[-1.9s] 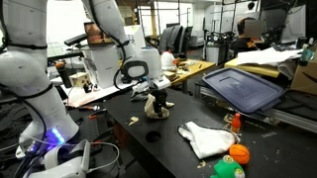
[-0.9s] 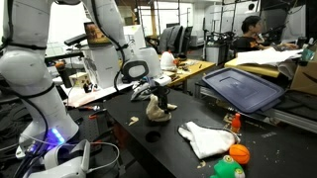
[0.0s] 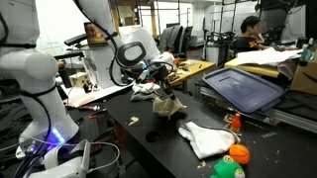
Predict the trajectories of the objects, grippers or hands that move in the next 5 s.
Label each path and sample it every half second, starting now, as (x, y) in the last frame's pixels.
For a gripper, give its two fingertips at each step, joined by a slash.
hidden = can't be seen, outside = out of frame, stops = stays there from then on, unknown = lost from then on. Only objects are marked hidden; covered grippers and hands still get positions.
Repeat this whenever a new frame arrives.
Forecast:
beige checkered towel: (168, 107) (167, 106) (161, 110) (158, 113) stops
gripper: (174, 98)/(174, 98) (167, 93)/(167, 93) (152, 96)/(151, 96) (151, 98)/(149, 96) (161, 95)/(154, 92) (165, 93)/(152, 91) (166, 88)/(152, 85) (172, 89)/(157, 86) (183, 102)/(168, 98) (183, 101)/(169, 96) (175, 105)/(162, 100)

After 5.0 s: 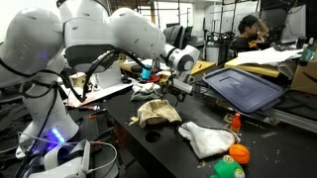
beige checkered towel: (158, 113) (158, 113) (158, 112) (161, 109) (166, 106) (168, 107) stops
gripper: (175, 105)/(162, 100) (171, 108)/(160, 103) (167, 104)/(163, 103) (167, 96)/(167, 96) (178, 92)/(177, 92) (187, 94)/(181, 93) (177, 99)/(164, 95) (158, 95)/(143, 89) (153, 89)/(138, 85) (151, 92)/(135, 88) (151, 96)/(135, 93)

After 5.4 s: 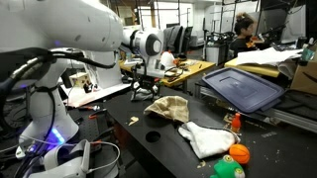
beige checkered towel: (168, 108) (168, 108) (168, 108) (167, 108) (166, 108) (164, 108) (159, 108) (158, 110) (157, 111) stops
gripper: (151, 101)/(135, 98) (156, 104)/(140, 102) (162, 105)/(146, 107) (160, 108)/(147, 109) (156, 108)/(152, 108) (146, 100)/(145, 100) (142, 95)/(142, 95) (143, 94)/(143, 94) (147, 96)/(145, 96) (153, 93)/(149, 92) (162, 104)/(151, 100)

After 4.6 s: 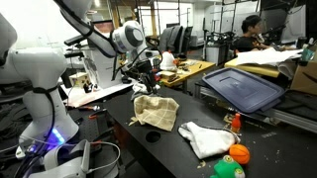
beige checkered towel: (157, 112) (157, 112) (157, 112) (157, 112) (157, 113) (159, 115) (161, 117) (162, 117) stops
gripper: (155, 93)/(150, 91) (162, 107)/(151, 103) (166, 114)/(159, 111) (163, 116)/(163, 116) (162, 124)/(162, 124) (170, 128)/(170, 128) (180, 129)/(180, 129) (183, 117)/(181, 117) (176, 93)/(167, 93) (167, 85)/(155, 81) (162, 81)/(154, 75)

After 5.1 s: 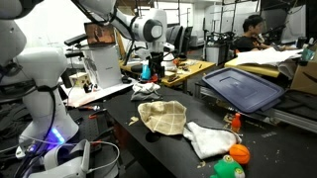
beige checkered towel: (163, 117) (163, 117) (163, 117) (163, 117) (163, 117) (163, 117) (162, 117) (158, 116) (155, 114) stops
gripper: (160, 82)/(152, 76) (148, 90)/(143, 84) (142, 102)/(139, 100) (147, 105)/(147, 105) (150, 105)/(150, 105) (145, 110)/(145, 110) (146, 111)/(146, 111) (144, 110)/(144, 110) (139, 105)/(139, 105) (147, 102)/(145, 99) (159, 103)/(155, 100)

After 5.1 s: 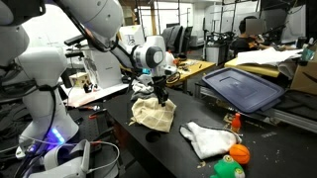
beige checkered towel: (155, 114) (155, 114) (155, 114) (155, 114) (159, 116) (164, 118) stops
gripper: (163, 105)/(160, 103) (173, 106)/(173, 106) (173, 101)/(173, 101) (170, 106)/(170, 106) (175, 112)/(175, 111) (192, 119)/(192, 119) (190, 110)/(190, 110) (186, 97)/(186, 97) (170, 90)/(170, 90) (157, 104)/(157, 104) (155, 110)/(155, 110)

